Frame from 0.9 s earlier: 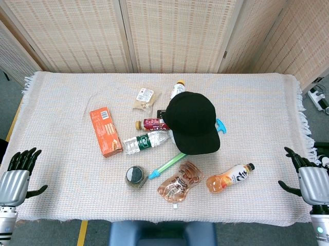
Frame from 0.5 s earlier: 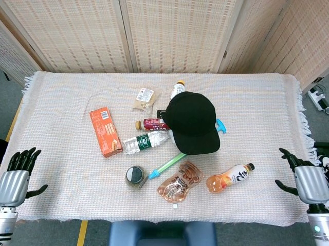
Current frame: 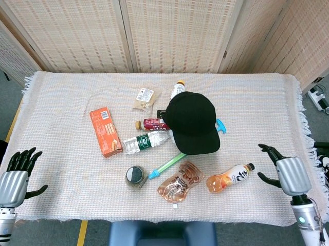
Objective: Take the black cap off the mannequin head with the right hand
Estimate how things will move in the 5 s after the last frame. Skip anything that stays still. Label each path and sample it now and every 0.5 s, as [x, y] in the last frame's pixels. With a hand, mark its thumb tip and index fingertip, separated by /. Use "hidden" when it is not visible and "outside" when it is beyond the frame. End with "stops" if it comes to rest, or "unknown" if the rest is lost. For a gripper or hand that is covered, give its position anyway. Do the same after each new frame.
black baseball cap: [192, 123] [192, 123] [191, 123] [191, 119] [193, 107] [202, 93] [224, 96] [241, 119] [237, 133] [239, 138] [239, 138]
left robot hand: [48, 186]/[42, 152] [49, 186]/[44, 153] [48, 187]/[44, 154] [48, 187]/[45, 155] [51, 187]/[48, 155] [54, 188]/[52, 155] [56, 188]/[54, 154] [58, 189]/[56, 155] [59, 190]/[57, 156] [56, 189]/[54, 155] [53, 187]/[48, 153]
right robot hand: [258, 173]/[259, 145] [228, 160]/[228, 138] [213, 153]/[212, 137] [211, 142]/[210, 132] [212, 125]/[214, 114] [217, 110]/[220, 95] [238, 110]/[238, 93] [253, 131]/[251, 114] [242, 145]/[239, 129] [245, 151]/[243, 125] [269, 167]/[272, 138]

